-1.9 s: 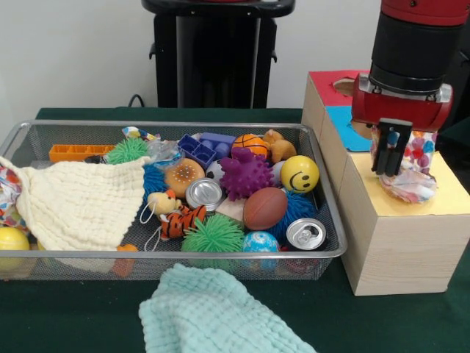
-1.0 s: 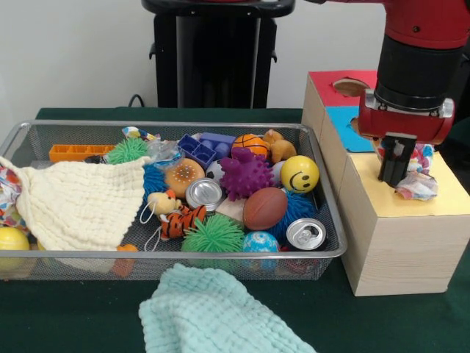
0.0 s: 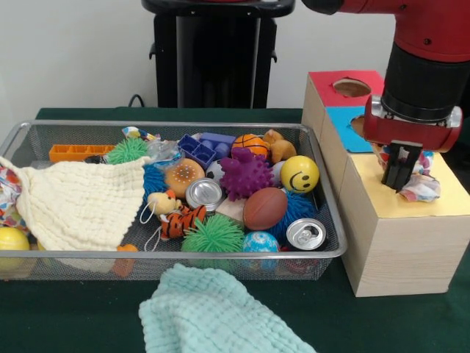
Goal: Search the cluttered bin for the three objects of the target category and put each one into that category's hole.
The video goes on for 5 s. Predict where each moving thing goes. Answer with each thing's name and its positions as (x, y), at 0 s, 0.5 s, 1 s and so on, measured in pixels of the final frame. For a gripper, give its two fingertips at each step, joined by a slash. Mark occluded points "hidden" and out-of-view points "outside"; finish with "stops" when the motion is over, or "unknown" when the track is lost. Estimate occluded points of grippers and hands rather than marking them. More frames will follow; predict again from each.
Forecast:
crumpled polka-dot wrapper: (409, 170) (409, 174) (400, 190) (400, 190) (399, 188) (401, 177) (403, 171) stops
gripper: (392, 187)/(392, 187) (402, 193)/(402, 193) (401, 229)/(401, 229) (400, 230)/(400, 230) (399, 227)/(399, 227) (405, 198)/(405, 198) (416, 160)/(416, 160) (416, 151)/(416, 151) (412, 161)/(412, 161) (402, 164)/(402, 164) (391, 162)/(391, 162)

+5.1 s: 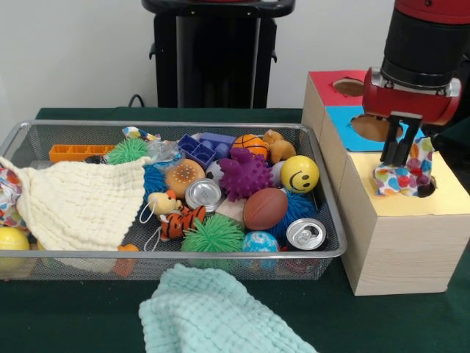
crumpled polka-dot wrapper: (405, 171) (407, 174) (412, 177) (415, 181) hidden hidden hidden hidden hidden hidden hidden
gripper: (390, 164)/(390, 164) (387, 176)/(387, 176) (400, 178)/(400, 178) (405, 181)/(405, 181) (405, 224)/(405, 224) (411, 231)/(411, 231) (411, 230)/(411, 230) (411, 230)/(411, 230) (410, 229)/(410, 229) (413, 214)/(413, 214) (422, 177)/(422, 177)

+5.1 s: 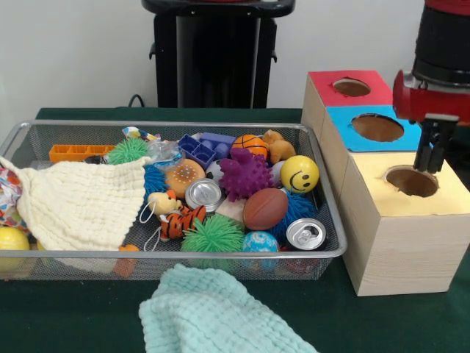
gripper: (424, 171)/(424, 171) (413, 152)/(413, 152) (391, 156)/(391, 156) (383, 163)/(383, 163) (368, 169)/(368, 169) (324, 188)/(324, 188) (305, 193)/(305, 193) (309, 196)/(309, 196) (316, 200)/(316, 200) (302, 211)/(302, 211) (300, 203)/(300, 203)

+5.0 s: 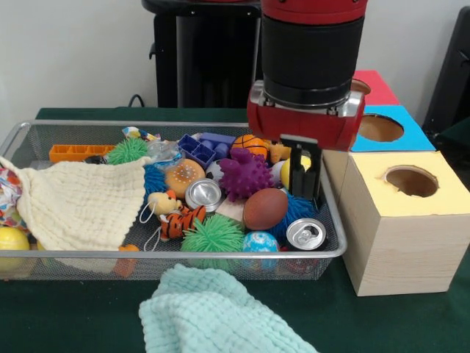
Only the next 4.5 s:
gripper: (299, 199)/(299, 199) (302, 149)/(302, 149) (304, 119)/(304, 119) (301, 121)/(301, 121) (297, 134)/(297, 134) (289, 166)/(289, 166) (274, 207)/(274, 207) (254, 219)/(254, 219) (200, 189)/(200, 189) (168, 154)/(168, 154)

